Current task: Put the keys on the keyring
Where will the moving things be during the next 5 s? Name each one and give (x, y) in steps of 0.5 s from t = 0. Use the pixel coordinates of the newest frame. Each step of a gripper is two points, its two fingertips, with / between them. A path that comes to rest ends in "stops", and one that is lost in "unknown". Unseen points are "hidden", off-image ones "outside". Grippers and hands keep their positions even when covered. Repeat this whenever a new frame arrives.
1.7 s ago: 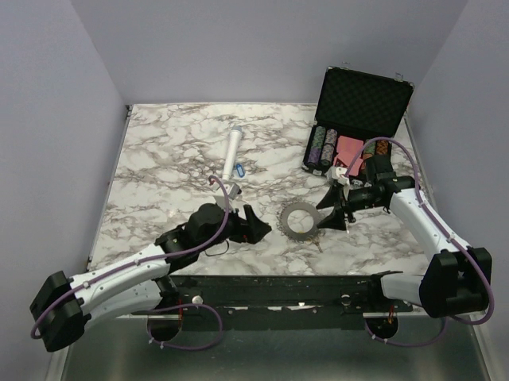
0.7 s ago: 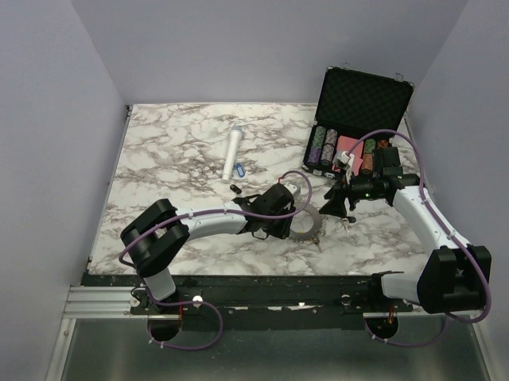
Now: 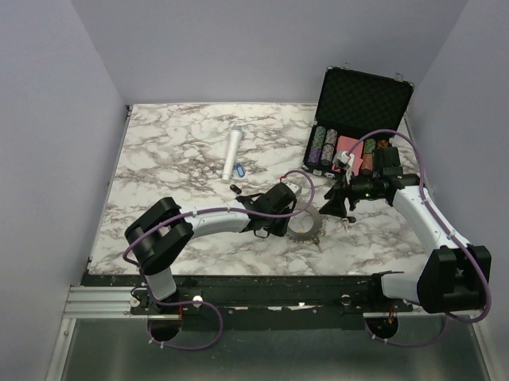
metal disc with keyrings: (302, 221) (302, 221) (301, 223) (295, 226) (292, 226) stops
robot's left gripper: (282, 229)/(286, 231) (282, 231)/(285, 233) (284, 230)/(284, 230) (275, 239)/(275, 239) (268, 225)/(280, 232) (226, 201)/(247, 211) (208, 202)/(231, 217) (202, 200)/(227, 214) stops
robot's right gripper: (320, 210)/(325, 197) (320, 210)/(326, 197) (321, 210)/(326, 197) (321, 212)/(326, 199) (322, 217)/(325, 203) (309, 213)/(313, 202) (311, 213)/(310, 199) (308, 209)/(304, 199) (304, 209)/(301, 201) stops

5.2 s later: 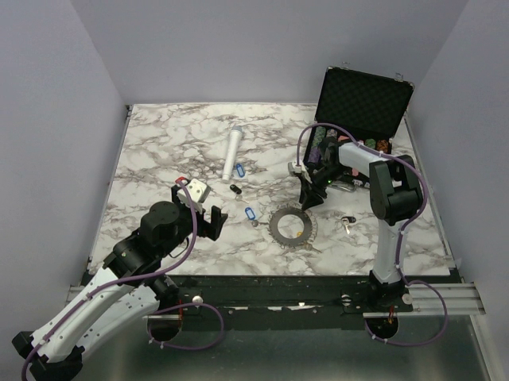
robot's left gripper: (202, 200)/(227, 214) (202, 200)/(227, 214) (202, 200)/(227, 214) (202, 200)/(227, 214) (202, 200)/(227, 214) (203, 200)/(227, 214) (203, 201)/(227, 214) (203, 201)/(227, 214) (203, 201)/(227, 214) (207, 201)/(231, 216) (247, 219)/(266, 231)

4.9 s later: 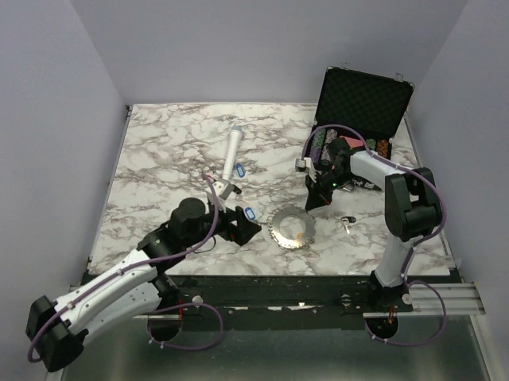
metal disc with keyrings: (293, 227) (293, 226) (293, 225) (293, 225) (293, 225) (293, 225) (292, 224) (279, 225) (287, 222) (297, 226) (300, 228)
robot's left gripper: (242, 215)/(261, 227) (260, 224)/(278, 234) (269, 227)/(280, 233) (267, 230)/(275, 233) (270, 230)/(275, 233) (273, 233)/(275, 233) (277, 231)/(277, 231) (283, 215)/(283, 215) (290, 214)/(290, 214) (301, 211)/(301, 211) (303, 212)/(303, 212)
robot's right gripper: (306, 209)/(306, 209) (307, 203)/(308, 199) (312, 204)/(313, 198) (313, 206)/(313, 201) (313, 206)/(313, 201) (313, 206)/(313, 201) (314, 209)/(314, 203) (317, 222)/(314, 211) (309, 211)/(305, 199) (307, 219)/(303, 208) (305, 221)/(302, 213)

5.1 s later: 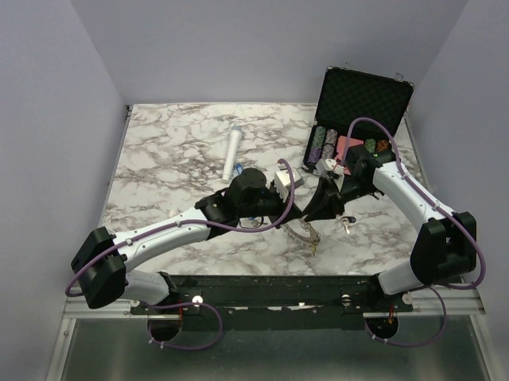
metal disc with keyrings: (300, 228) (297, 231) (295, 231) (294, 231) (292, 232) (293, 233) (294, 236) (296, 236) (295, 235) (289, 237) (278, 246)
robot's left gripper: (302, 213)/(302, 213) (301, 215)/(301, 215) (301, 217)/(301, 217) (298, 218)/(299, 220) (288, 212)/(297, 227) (281, 210)/(290, 232) (292, 217)/(295, 227) (297, 221)/(299, 227) (299, 225)/(299, 225) (289, 228)/(289, 228) (280, 242)/(280, 242)
robot's right gripper: (304, 220)/(302, 215) (302, 219)/(302, 219) (301, 220)/(301, 220) (299, 221)/(299, 221) (298, 219)/(298, 219) (299, 223)/(299, 223) (300, 225)/(300, 225) (300, 225)/(300, 225) (300, 225)/(300, 225) (305, 225)/(300, 213) (310, 235)/(304, 222)

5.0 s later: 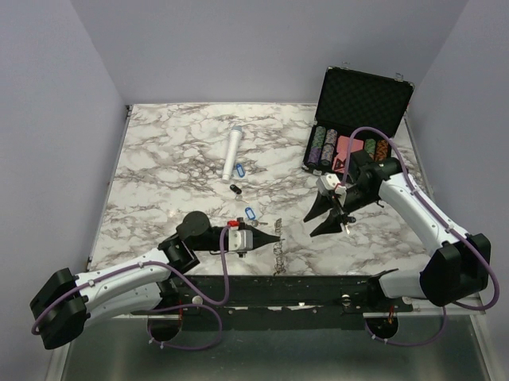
robot's left gripper: (281, 239)/(281, 239) (276, 249)/(276, 249) (283, 240)/(283, 240) (290, 233)/(290, 233) (284, 236)/(284, 236) (281, 238)/(281, 238) (281, 239)/(281, 239) (282, 237)/(282, 237) (281, 234)/(281, 234) stops
robot's right gripper: (310, 235)/(304, 221) (311, 240)/(304, 224) (305, 244)/(297, 229) (299, 238)/(293, 227) (304, 237)/(297, 223) (308, 240)/(300, 226) stops

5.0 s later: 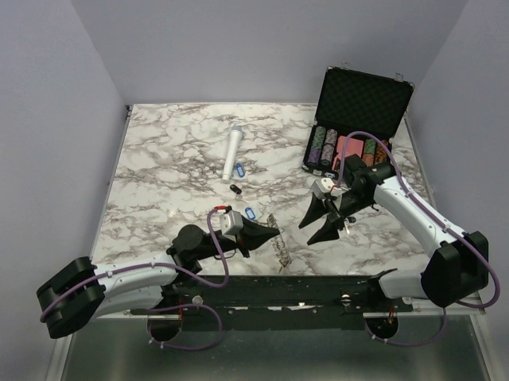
metal disc with keyrings: (278, 241) (284, 239) (292, 236) (292, 233) (291, 231) (292, 231) (295, 232) (291, 237) (273, 244) (266, 243) (264, 244)
robot's left gripper: (280, 230)/(280, 230) (285, 228)/(285, 228) (291, 224)/(291, 224) (292, 218)/(292, 218) (294, 217)/(294, 217) (295, 218)/(295, 218) (296, 219)/(297, 220) (297, 222)/(297, 222) (278, 233)/(278, 233) (268, 233)/(268, 233) (264, 234)/(264, 234)
robot's right gripper: (307, 242)/(299, 227) (303, 236)/(296, 222) (297, 224)/(293, 214) (296, 221)/(294, 216) (294, 219)/(294, 219) (295, 219)/(295, 219) (296, 221)/(296, 221) (298, 226)/(296, 219) (314, 213)/(312, 199) (347, 207)/(353, 198) (350, 211)/(355, 204)

